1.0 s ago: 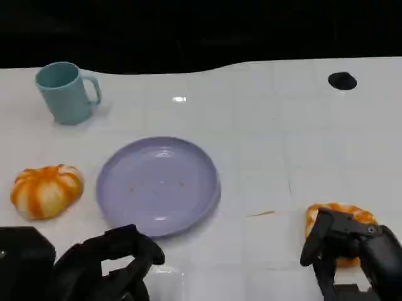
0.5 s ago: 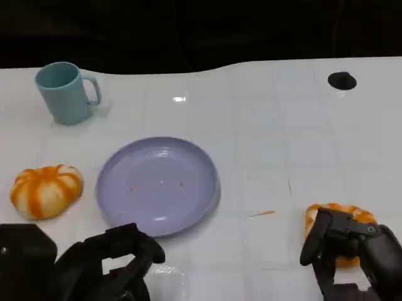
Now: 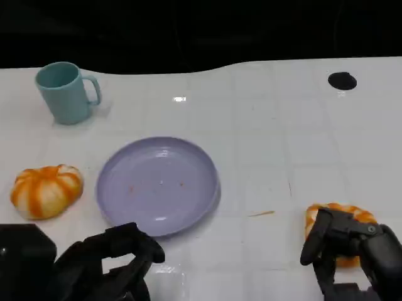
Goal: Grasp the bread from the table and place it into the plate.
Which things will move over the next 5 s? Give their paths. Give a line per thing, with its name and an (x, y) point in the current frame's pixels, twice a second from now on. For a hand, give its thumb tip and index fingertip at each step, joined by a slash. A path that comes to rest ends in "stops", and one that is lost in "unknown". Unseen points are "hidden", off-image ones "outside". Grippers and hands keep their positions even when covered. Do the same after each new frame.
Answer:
orange striped bread ring: (341, 235) (341, 235) (341, 235) (341, 235) (341, 235) (341, 235) (336, 223) (337, 201) (313, 178) (274, 164) (216, 165)
hand on the left: (148, 251)/(161, 260) (148, 251)/(161, 260) (148, 251)/(161, 260) (149, 252)/(162, 261) (151, 252)/(164, 261) (152, 253)/(165, 263) (153, 255)/(166, 265) (155, 254)/(168, 263) (158, 252)/(171, 261) (161, 252)/(174, 261) (164, 254)/(177, 264)
hand on the right: (315, 258)/(304, 263) (310, 254)/(292, 245) (315, 263)/(293, 217) (325, 273)/(301, 198) (332, 274)/(308, 197) (332, 265)/(312, 203) (320, 247)/(309, 198) (315, 227)/(307, 201) (295, 206)/(291, 194) (258, 189)/(257, 185) (201, 181)/(202, 175)

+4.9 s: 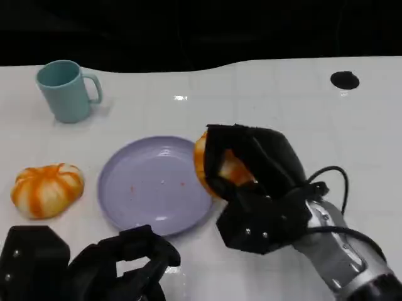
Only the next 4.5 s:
orange striped bread ring: (224, 164) (185, 171) (178, 163) (162, 166) (150, 167) stops
hand on the left: (163, 254)/(176, 263) (166, 255)/(180, 265) (167, 256)/(180, 266) (167, 256)/(180, 267) (167, 255)/(180, 265) (165, 254)/(179, 264) (164, 253)/(177, 262) (163, 251)/(176, 261) (159, 251)/(172, 261) (152, 253)/(165, 262)
hand on the right: (209, 181)/(210, 176) (170, 179)/(168, 172) (167, 193)/(157, 149) (168, 198)/(151, 136) (163, 199)/(141, 134) (180, 205)/(153, 159) (217, 228)/(198, 216) (292, 255)/(274, 264) (321, 270)/(304, 279) (318, 271)/(301, 278)

